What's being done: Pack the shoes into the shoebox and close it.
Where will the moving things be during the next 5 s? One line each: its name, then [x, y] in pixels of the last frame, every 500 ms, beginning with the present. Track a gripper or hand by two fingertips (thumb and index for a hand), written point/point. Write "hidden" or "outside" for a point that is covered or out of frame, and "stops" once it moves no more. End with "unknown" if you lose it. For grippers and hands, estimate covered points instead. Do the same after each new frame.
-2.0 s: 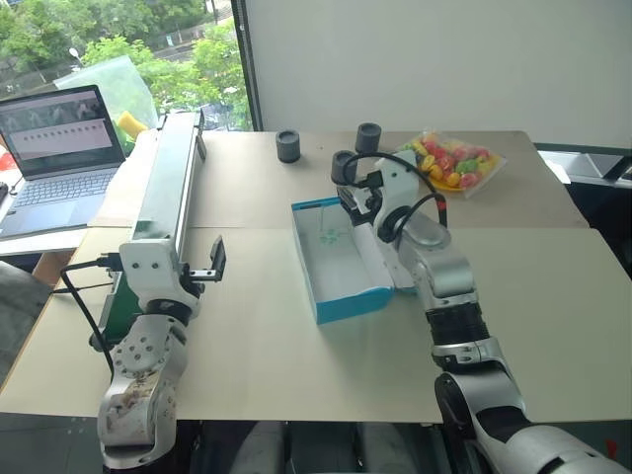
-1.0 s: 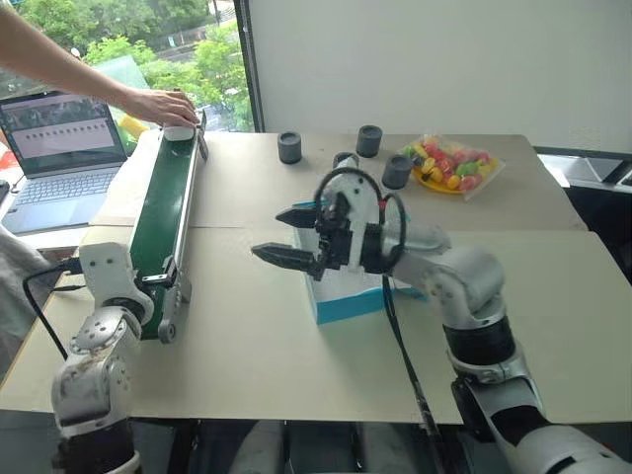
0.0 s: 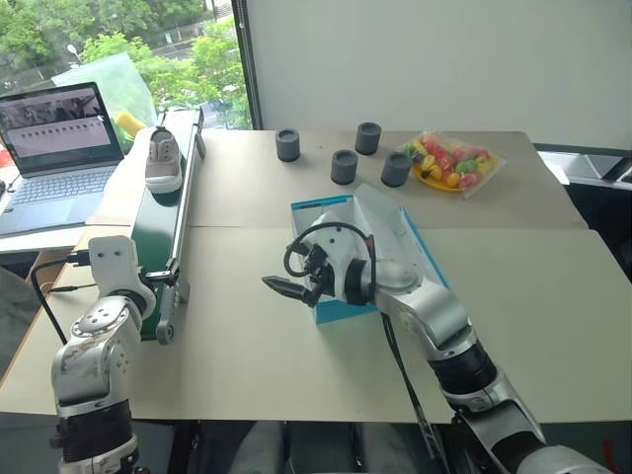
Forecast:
grey shoe with white sole: [164, 162] [155, 195] [147, 229] [154, 238] [179, 224] [290, 176] [305, 178] [258, 206] [262, 204] stops
left gripper: [116, 262]/[176, 259] [114, 266]/[173, 263] [118, 267]/[177, 266] [126, 262]/[169, 262] [155, 253]/[193, 254] [267, 224]/[303, 219] [271, 225]/[312, 220] [228, 247]/[268, 242] [232, 245]/[271, 240] stops
right gripper: [262, 278]/[286, 248] [263, 276]/[288, 245] [262, 274]/[288, 243] [262, 271]/[289, 242] [269, 260]/[295, 234] [302, 204]/[322, 200] [306, 192]/[326, 191] [301, 193]/[312, 199] [279, 197]/[293, 200] [265, 203]/[280, 202] [273, 201]/[282, 205]

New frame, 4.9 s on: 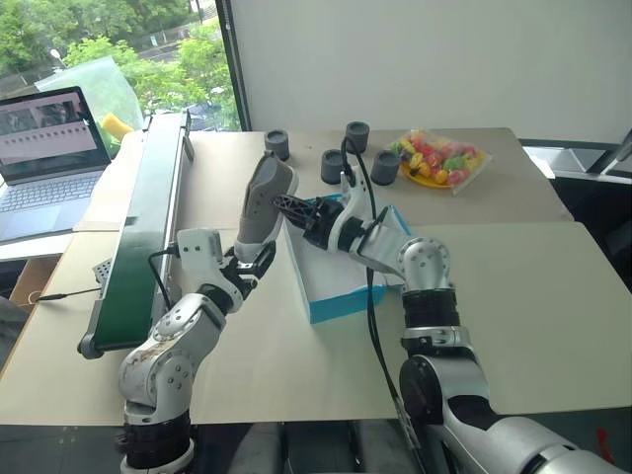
grey shoe with white sole: [265, 205] [260, 201] [300, 204] [340, 206] [347, 238] [347, 249] [340, 253] stops
grey shoe with white sole: hidden hidden hidden hidden hidden hidden hidden [72, 136] [159, 123] [158, 147] [151, 173]
left gripper: [234, 246]/[274, 241] [230, 244]/[272, 239] [248, 253]/[287, 263] [266, 261]/[302, 287] [283, 272]/[318, 305] [289, 265]/[325, 301] [244, 245]/[286, 267] [138, 249]/[193, 250] [107, 257]/[165, 254] [109, 263]/[166, 260] [106, 268]/[163, 265]
right gripper: [273, 200]/[281, 204] [276, 202]/[282, 205] [311, 200]/[316, 199] [346, 197]/[349, 193] [354, 223]/[359, 212] [347, 237]/[353, 228] [329, 193]/[346, 166] [289, 258]/[305, 231] [271, 290]/[292, 256] stops
human hand: outside outside outside outside outside outside outside [69, 146]/[89, 133] [119, 138]/[142, 132] [8, 205]/[21, 192] outside

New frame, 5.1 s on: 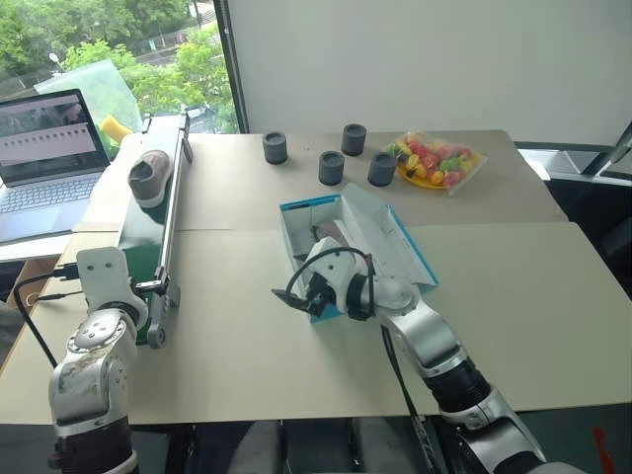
grey shoe with white sole: [150, 179] [143, 209] [136, 245] [134, 267] [138, 270] [141, 272] [176, 229] [276, 212] [282, 218] [291, 210] [290, 213]
left gripper: [106, 269]/[163, 266] [103, 270]/[160, 267] [104, 266]/[152, 265] [114, 260]/[143, 261] [119, 264]/[141, 263] [124, 269]/[139, 265] [163, 231]/[177, 229] [259, 216]/[270, 214] [263, 221]/[274, 219] [273, 217]/[282, 214] [264, 216]/[295, 221]
right gripper: [272, 289]/[294, 257] [268, 289]/[291, 257] [268, 288]/[292, 256] [271, 284]/[295, 253] [274, 278]/[298, 248] [276, 273]/[301, 242] [274, 249]/[303, 226] [281, 210]/[296, 209] [288, 198]/[300, 202] [276, 202]/[290, 205] [281, 206]/[290, 209]

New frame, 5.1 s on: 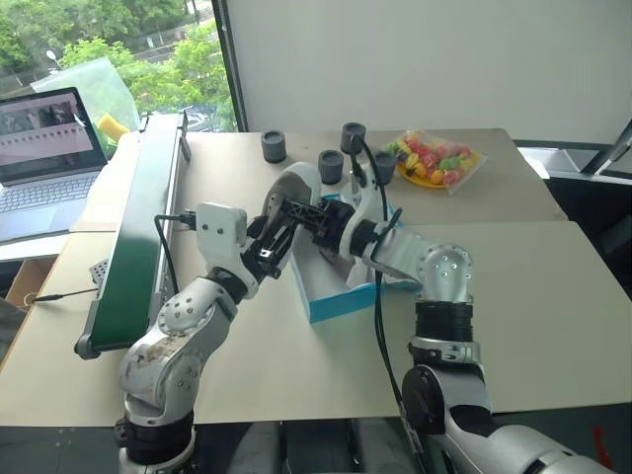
grey shoe with white sole: [336, 253] [338, 253] [340, 254] [340, 258] [341, 258] [344, 257] [342, 258] [340, 253] [336, 245] [329, 241] [335, 243]
grey shoe with white sole: [289, 213] [312, 230] [326, 250] [314, 267] [314, 267] [318, 267] [316, 268] [315, 265] [314, 258] [310, 254] [317, 255]
blue shoebox with hinged lid: [354, 254] [354, 254] [353, 255] [348, 258] [350, 258] [354, 259] [352, 259] [347, 254] [341, 241] [339, 231] [341, 245]
left gripper: [262, 216]/[297, 222] [262, 226]/[294, 236] [268, 243]/[293, 255] [276, 279]/[297, 296] [276, 287]/[295, 307] [278, 283]/[297, 302] [275, 278]/[294, 298] [275, 275]/[294, 295] [273, 273]/[291, 293] [268, 275]/[287, 294] [265, 275]/[285, 294]
right gripper: [282, 206]/[290, 209] [306, 219]/[311, 217] [312, 235]/[317, 228] [293, 254]/[299, 245] [289, 231]/[302, 218] [316, 241]/[335, 225] [389, 358]/[403, 341] [376, 305]/[381, 284] [366, 236]/[377, 227] [346, 180]/[362, 184] [349, 247]/[363, 243]

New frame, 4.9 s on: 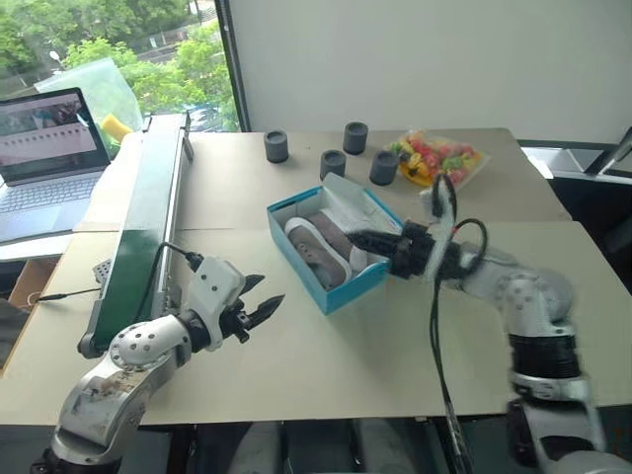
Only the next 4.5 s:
grey shoe with white sole: [336, 243] [333, 242] [329, 220] [313, 218] [297, 218] [282, 226] [270, 233] stops
grey shoe with white sole: [318, 255] [314, 255] [311, 235] [296, 233] [279, 233] [259, 240] hidden hidden hidden hidden
blue shoebox with hinged lid: [342, 245] [339, 244] [330, 223] [314, 220] [300, 217] [277, 218] [254, 226] [254, 235] [256, 238] [257, 242]
left gripper: [266, 276]/[285, 294] [264, 275]/[283, 292] [258, 273]/[278, 291] [256, 268]/[277, 286] [253, 268]/[275, 286] [250, 268]/[271, 286] [248, 269]/[269, 286] [220, 274]/[244, 288] [185, 286]/[214, 295] [182, 291]/[211, 300]
right gripper: [346, 235]/[360, 235] [360, 293]/[371, 273] [382, 231]/[391, 224] [364, 225]/[374, 217] [341, 223]/[349, 213] [314, 200]/[324, 197] [291, 188]/[303, 189] [248, 214]/[260, 209] [252, 244]/[258, 237] [257, 248]/[263, 241]

